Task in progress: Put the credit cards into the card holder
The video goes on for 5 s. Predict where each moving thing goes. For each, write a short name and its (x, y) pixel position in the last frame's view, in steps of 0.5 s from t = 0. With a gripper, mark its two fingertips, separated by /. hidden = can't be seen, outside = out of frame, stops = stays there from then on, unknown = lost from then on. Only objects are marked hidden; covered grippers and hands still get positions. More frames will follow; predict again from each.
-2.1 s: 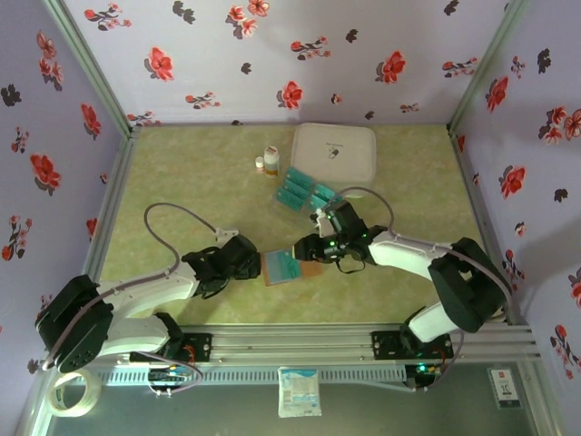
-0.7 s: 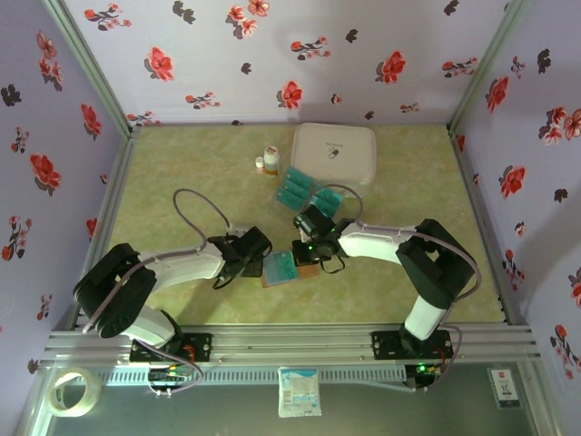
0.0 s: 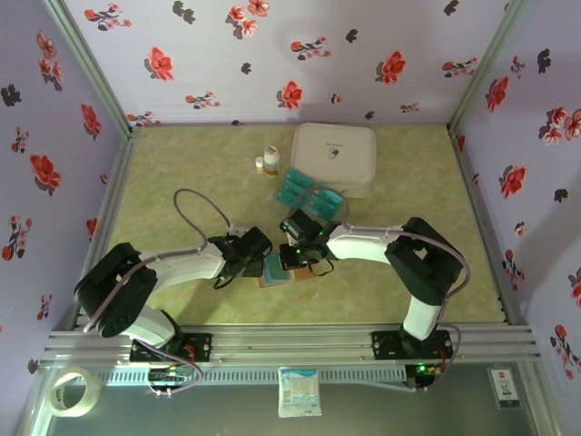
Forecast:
teal credit card: (279, 267) (276, 268) (275, 268) (274, 269) (272, 269) (271, 269) stops
robot's left gripper: (220, 261)/(252, 262) (217, 261)/(249, 261) (216, 261)/(248, 262) (217, 261)/(249, 262) (218, 261)/(250, 262) (218, 261)/(250, 262) (217, 260)/(249, 261) (223, 250)/(255, 250) (241, 254)/(271, 254) (248, 257)/(276, 257) (249, 256)/(278, 256)
robot's right gripper: (285, 263)/(285, 263) (282, 257)/(282, 257) (286, 261)/(286, 261) (286, 263)/(286, 263) (284, 264)/(284, 264) (282, 265)/(283, 265) (279, 264)/(285, 262) (309, 248)/(324, 246) (319, 257)/(327, 256) (322, 259)/(322, 259) (319, 259)/(319, 259)

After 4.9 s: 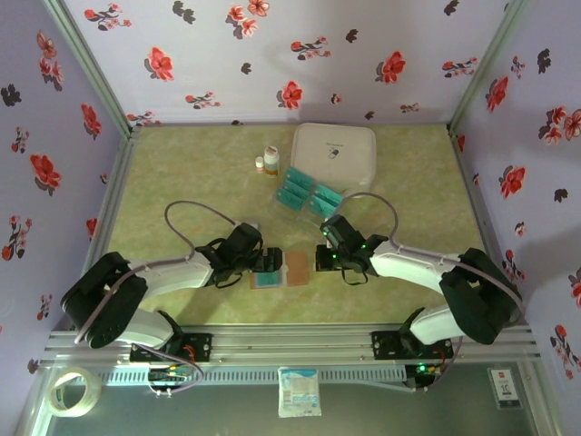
brown leather card holder: (280, 270) (281, 269) (287, 269) (292, 270) stops
teal credit card: (267, 272) (269, 271) (275, 270) (290, 269) hidden hidden (290, 272) hidden hidden hidden hidden
robot's left gripper: (249, 257)/(278, 257) (253, 254)/(282, 254) (265, 245)/(292, 244) (288, 248)/(314, 247) (294, 257)/(322, 256) (281, 242)/(309, 239) (237, 231)/(265, 222) (221, 242)/(250, 232) (241, 239)/(271, 238) (256, 254)/(286, 258) (257, 254)/(287, 257)
robot's right gripper: (320, 259)/(320, 259) (318, 258)/(318, 258) (316, 258)/(316, 258) (321, 251)/(330, 252) (335, 260)/(344, 261) (322, 260)/(329, 261) (270, 262)/(275, 261) (287, 274)/(287, 274) (292, 277)/(292, 277) (294, 274)/(294, 274) (317, 234)/(335, 239)

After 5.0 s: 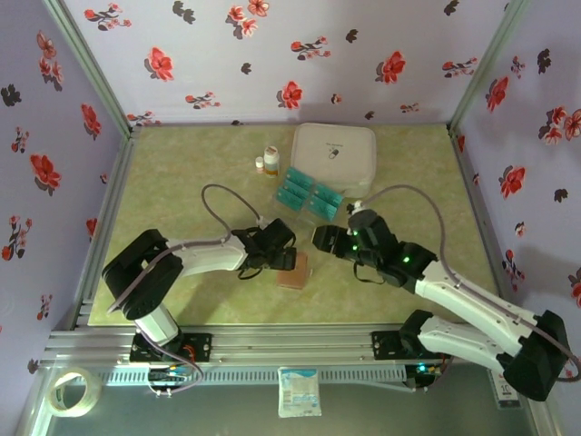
robot's right gripper: (317, 234)/(334, 239) (341, 200)/(359, 216) (332, 191)/(346, 209) (329, 199)/(344, 214) (337, 240)/(347, 245) (320, 260)/(331, 262) (313, 259)/(321, 260) (311, 262)/(319, 262) (312, 263)/(318, 263) (315, 264)/(315, 264) (302, 263)/(302, 263)

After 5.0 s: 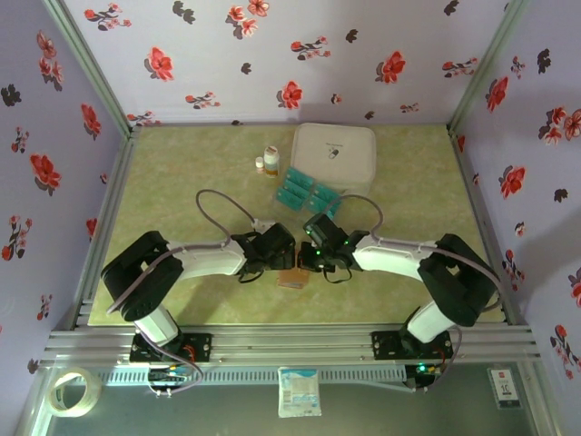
robot's left gripper: (255, 256)/(286, 255) (253, 253)/(284, 251) (252, 255)/(282, 254) (252, 255)/(282, 254) (251, 255)/(282, 254) (251, 255)/(281, 255) (250, 253)/(279, 253) (235, 255)/(266, 257) stops
robot's right gripper: (301, 263)/(301, 263) (299, 263)/(299, 263) (299, 263)/(299, 263) (300, 260)/(300, 260) (297, 259)/(297, 259) (292, 261)/(292, 261) (291, 261)/(291, 261) (287, 262)/(287, 262) (287, 261)/(287, 261) (287, 260)/(287, 260) (284, 264)/(284, 264)

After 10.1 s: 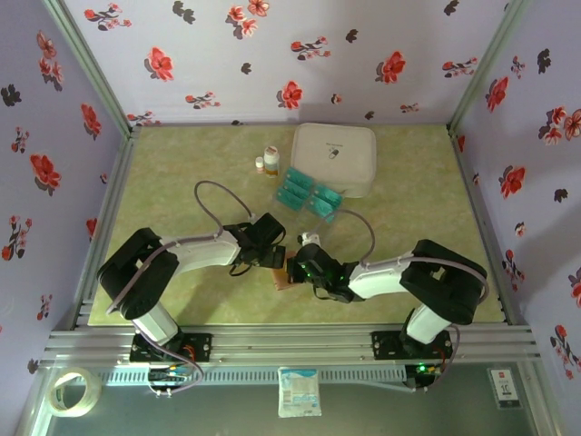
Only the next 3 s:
robot's left gripper: (246, 254)/(276, 259) (244, 252)/(274, 253) (215, 214)/(245, 210) (182, 194)/(215, 190) (153, 215)/(186, 211) (158, 209)/(189, 206) (159, 204)/(190, 201)
robot's right gripper: (290, 263)/(290, 263) (286, 265)/(292, 264) (275, 245)/(306, 240) (358, 204)/(394, 210) (417, 220)/(448, 233) (401, 207)/(431, 217) (398, 201)/(428, 210)

